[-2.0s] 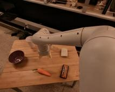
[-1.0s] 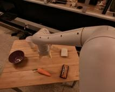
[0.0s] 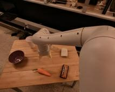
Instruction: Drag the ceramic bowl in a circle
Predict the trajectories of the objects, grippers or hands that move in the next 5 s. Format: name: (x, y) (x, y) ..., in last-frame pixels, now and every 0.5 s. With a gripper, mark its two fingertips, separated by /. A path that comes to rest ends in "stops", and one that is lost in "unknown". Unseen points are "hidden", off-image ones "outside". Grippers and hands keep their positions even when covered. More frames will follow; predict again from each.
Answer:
robot's right gripper: (40, 60)/(51, 59) (40, 60)/(51, 59) (40, 60)/(51, 59) (40, 60)/(51, 59) (40, 60)/(51, 59) (40, 60)/(51, 59) (34, 60)/(45, 57) (26, 60)/(37, 56) (21, 58)/(32, 55) (18, 59)/(29, 56) (19, 61)/(28, 57)

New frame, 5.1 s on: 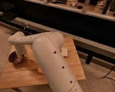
purple ceramic bowl: (17, 57) (16, 61) (20, 62) (28, 60) (31, 57) (26, 56) (22, 56) (21, 61) (30, 62) (36, 56) (32, 54)
robot's right gripper: (20, 61)/(28, 58) (23, 59)/(24, 59) (26, 61)/(27, 60) (36, 59)/(37, 59) (39, 54)/(40, 54) (34, 53)/(34, 53) (29, 55)/(30, 55) (28, 59)/(29, 59) (37, 60)/(38, 60) (43, 55)/(43, 55) (38, 52)/(39, 52)

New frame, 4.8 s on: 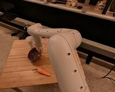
purple ceramic bowl: (35, 54) (28, 54) (21, 57) (23, 60) (31, 60) (31, 58) (30, 55) (27, 54) (24, 58) (26, 61) (31, 61)
robot's right gripper: (41, 53)/(42, 52) (34, 52)/(35, 52) (27, 55)/(28, 55) (29, 61)/(30, 61) (38, 61)/(39, 61) (43, 58)/(44, 57) (39, 53)/(39, 53) (33, 54)/(34, 54) (29, 58)/(30, 57) (33, 61)/(34, 60) (39, 59)/(40, 59)

